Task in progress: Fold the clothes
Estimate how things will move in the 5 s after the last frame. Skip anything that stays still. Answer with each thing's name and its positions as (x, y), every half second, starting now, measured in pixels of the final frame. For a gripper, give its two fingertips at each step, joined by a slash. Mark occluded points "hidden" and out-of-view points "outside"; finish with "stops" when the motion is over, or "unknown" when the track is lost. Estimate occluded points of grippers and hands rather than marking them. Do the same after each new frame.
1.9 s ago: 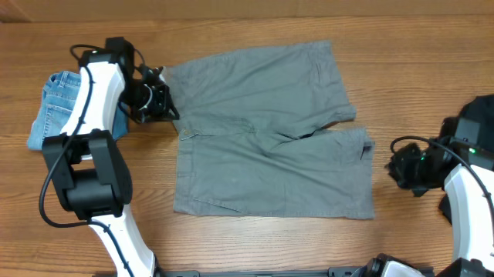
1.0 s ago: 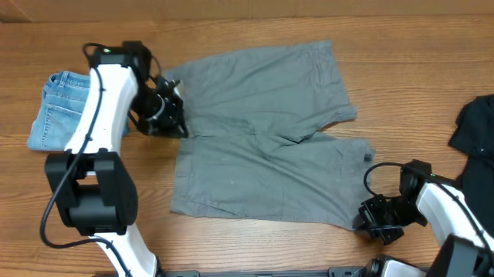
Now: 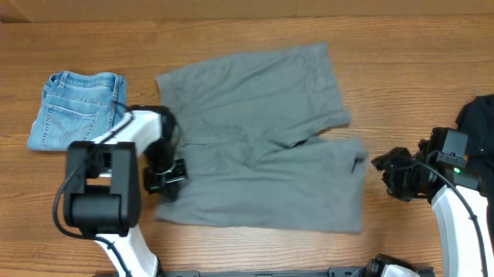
gray shorts: (258, 144) (242, 152) stops
robot's left gripper: (173, 200)/(173, 200) (149, 198)/(149, 198) stops
robot's right gripper: (373, 161)/(383, 176) (339, 160)/(347, 170) (342, 171)/(349, 179) (341, 173)/(349, 194) (337, 158)/(340, 175) (338, 140)/(340, 148) (341, 149)/(343, 164) (338, 165)/(343, 188) (325, 149)/(329, 170) (333, 139)/(338, 153) (335, 138)/(343, 152)

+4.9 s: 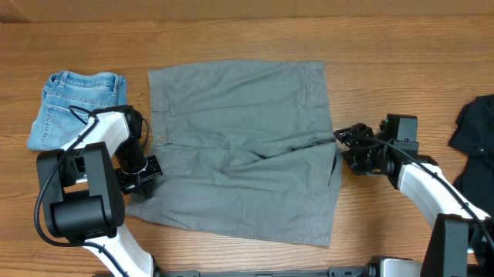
robot's right gripper: (335, 134)/(344, 153) (324, 145)/(331, 155) (323, 144)/(326, 151) (324, 142)/(331, 156) (329, 145)/(329, 145) (337, 155)/(344, 159) (352, 163)/(360, 173) (345, 173)/(345, 173) (343, 174)/(350, 180) (329, 170)/(334, 172) (344, 176)/(344, 176)

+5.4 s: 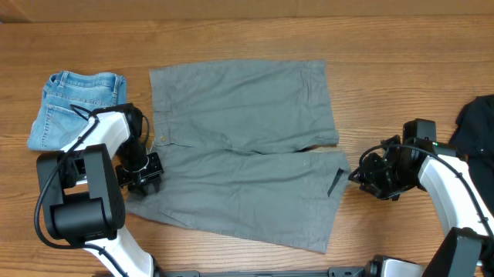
robot's left gripper: (146, 195)/(156, 190) (146, 194)/(158, 189) (146, 194)/(158, 189) (146, 195)/(158, 189) (146, 194)/(158, 189) (153, 180)/(162, 176) (156, 151)/(167, 146) (156, 150)/(168, 145) (155, 150)/(168, 145) (153, 152)/(168, 146) (145, 159)/(164, 152)
robot's right gripper: (349, 179)/(359, 187) (327, 203)/(336, 210) (324, 203)/(329, 208) (334, 205)/(334, 205) (350, 187)/(359, 195) (345, 167)/(346, 168) (320, 168)/(320, 168) (349, 138)/(352, 143) (341, 155)/(346, 160) (323, 144)/(323, 144) (354, 152)/(355, 155)

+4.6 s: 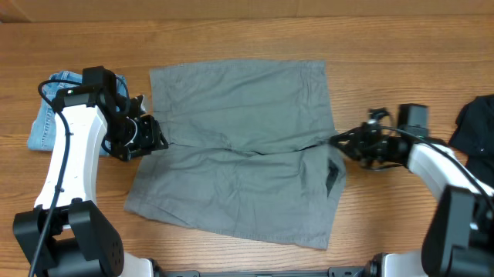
gray shorts: (242, 150) (242, 150) (236, 146) (230, 141) (224, 137) (222, 138) stops
robot's left gripper: (152, 152)/(167, 146) (140, 161)/(159, 153) (125, 143)/(132, 140) (172, 122)/(172, 122) (156, 90)/(156, 90) (148, 103)/(156, 101) (121, 95)/(137, 91) (115, 134)/(136, 127) (118, 167)/(140, 157) stops
robot's right gripper: (333, 140)/(333, 140) (350, 156)/(352, 161) (359, 156)/(363, 161) (349, 167)/(355, 172) (345, 167)/(352, 172) (314, 196)/(326, 201) (316, 209)/(329, 215) (310, 215)/(329, 223) (290, 232)/(307, 241) (284, 223)/(299, 237) (289, 232)/(304, 245)

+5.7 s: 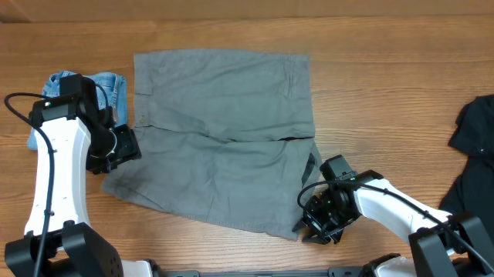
gray shorts: (221, 140) (224, 141) (227, 141) (230, 139) (230, 139) (230, 139) (232, 134) (237, 136) (235, 129) (232, 122) (228, 119)
robot's left gripper: (118, 167)/(140, 157) (118, 167)/(140, 158) (119, 171)/(140, 161) (110, 183)/(136, 171) (127, 218)/(149, 194) (135, 214)/(144, 202) (136, 204)/(136, 204) (135, 202)/(136, 201) (135, 200)/(137, 199) (108, 136)/(110, 135) (113, 112)/(115, 111)
robot's right gripper: (294, 232)/(303, 241) (290, 237)/(290, 238) (324, 221)/(324, 221) (327, 216)/(327, 216) (327, 214)/(327, 214) (327, 214)/(327, 214) (334, 207)/(334, 207) (358, 189)/(358, 189) (364, 153)/(364, 153) (325, 80)/(325, 80) (316, 59)/(316, 59)

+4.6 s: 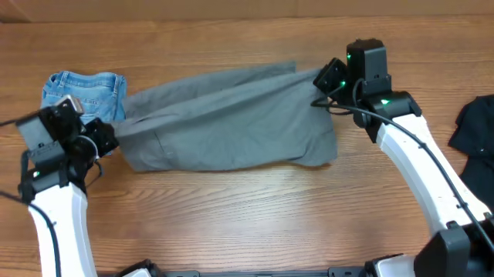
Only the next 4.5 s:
robot's left gripper: (109, 130)/(111, 129) (113, 112)/(115, 110) (110, 99)/(113, 97) (107, 106)/(127, 93) (115, 116)/(132, 104) (144, 119)/(162, 112) (145, 123)/(163, 115) (149, 133)/(167, 125) (141, 112)/(161, 104) (141, 114)/(161, 106)
robot's right gripper: (323, 72)/(323, 73) (313, 64)/(314, 65) (317, 65)/(319, 66) (305, 91)/(322, 100) (310, 63)/(330, 70) (302, 99)/(306, 101) (336, 121)/(336, 121) (320, 93)/(335, 98) (300, 91)/(316, 94) (291, 99)/(304, 100)

